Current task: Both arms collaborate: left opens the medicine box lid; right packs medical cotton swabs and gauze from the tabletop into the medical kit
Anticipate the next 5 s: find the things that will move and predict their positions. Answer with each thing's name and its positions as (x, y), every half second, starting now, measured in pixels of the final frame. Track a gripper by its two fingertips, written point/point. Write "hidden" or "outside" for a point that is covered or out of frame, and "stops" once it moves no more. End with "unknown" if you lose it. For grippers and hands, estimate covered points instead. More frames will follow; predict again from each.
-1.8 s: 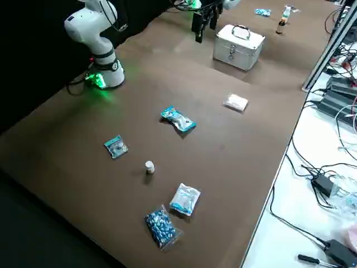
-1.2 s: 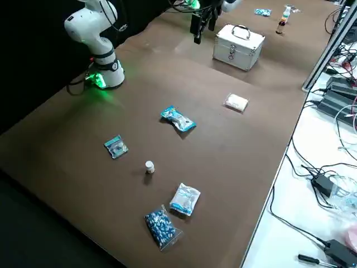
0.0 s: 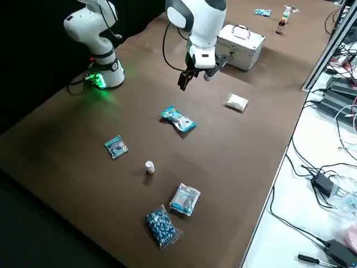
robot's left gripper: outside outside (247, 9)/(252, 6) (244, 25)/(247, 21) (244, 27)/(247, 24) (242, 27)/(244, 25) stops
robot's right gripper: (184, 89)/(195, 77) (198, 78)/(206, 64) (205, 77)/(207, 62) (218, 69)/(216, 53) (222, 68)/(215, 54) (227, 66)/(217, 54) (233, 62)/(221, 53) (237, 56)/(224, 50) stops

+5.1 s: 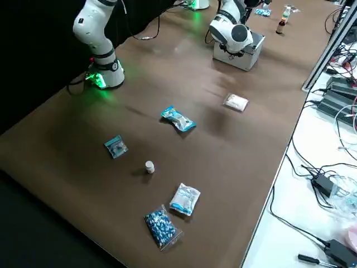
silver medicine box with hinged lid: (239, 47) (239, 47) (239, 46) (240, 45) (241, 42) (242, 40) (243, 38) stops
robot's left gripper: (242, 27)/(243, 26) (243, 25)/(243, 24) (245, 21)/(246, 20) (248, 16)/(249, 15) (251, 12)/(251, 11) (252, 12)/(253, 11) (257, 11)/(258, 10) (264, 8)/(266, 4) outside outside outside

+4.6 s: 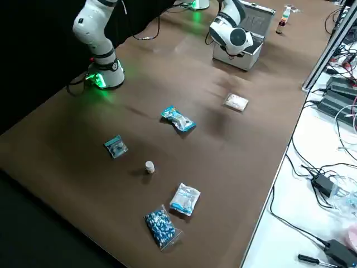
robot's right gripper: (234, 54)/(230, 52) (236, 57)/(223, 51) (236, 60)/(221, 53) (238, 60)/(223, 49) (232, 48)/(223, 29) (219, 63)/(218, 44) (200, 87)/(209, 72) (180, 106)/(190, 93) (175, 113)/(185, 105) (174, 120)/(184, 113) (176, 121)/(182, 117)

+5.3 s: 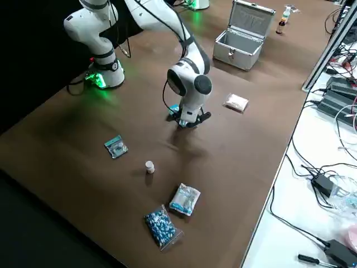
blue and white cotton swab packet: (182, 116) (196, 100) (213, 74) (231, 44) hidden hidden hidden hidden hidden hidden hidden
robot's right gripper: (180, 118)/(183, 116) (194, 102)/(195, 102) (215, 68)/(216, 67) (233, 34)/(234, 33) (238, 37)/(239, 36) (238, 39)/(246, 31) (235, 66)/(242, 58) (234, 93)/(239, 80) (234, 101)/(239, 89) (234, 106)/(239, 94) (234, 105)/(238, 96)

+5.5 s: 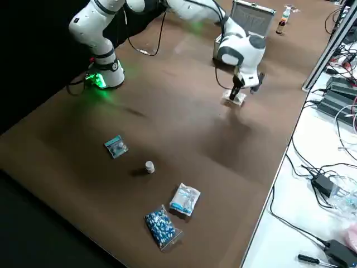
white gauze packet: (234, 97) (238, 67) (242, 40) (240, 33) hidden hidden hidden hidden hidden hidden hidden
robot's right gripper: (233, 98)/(236, 92) (241, 60)/(245, 54) (239, 43)/(244, 36) (237, 36)/(243, 27) (237, 38)/(245, 27) (235, 43)/(243, 33) (226, 44)/(235, 32) (215, 38)/(226, 24) (210, 39)/(222, 26) (208, 36)/(220, 23) (206, 34)/(218, 22)

